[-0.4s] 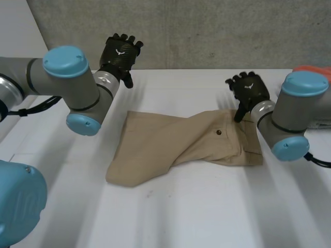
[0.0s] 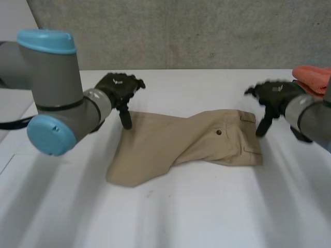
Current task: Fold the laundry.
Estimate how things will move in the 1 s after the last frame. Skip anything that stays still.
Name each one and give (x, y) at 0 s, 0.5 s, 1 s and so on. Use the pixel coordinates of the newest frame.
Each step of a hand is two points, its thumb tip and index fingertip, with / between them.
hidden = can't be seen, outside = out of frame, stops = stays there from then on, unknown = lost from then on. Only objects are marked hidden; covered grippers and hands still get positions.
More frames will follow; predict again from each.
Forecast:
khaki shorts: (182, 143) (183, 144) (201, 148)
left black robot hand: (128, 128)/(144, 86) (134, 140)/(149, 97) (130, 138)/(146, 94)
right black robot hand: (259, 135)/(246, 94) (250, 159)/(244, 136) (246, 140)/(233, 119)

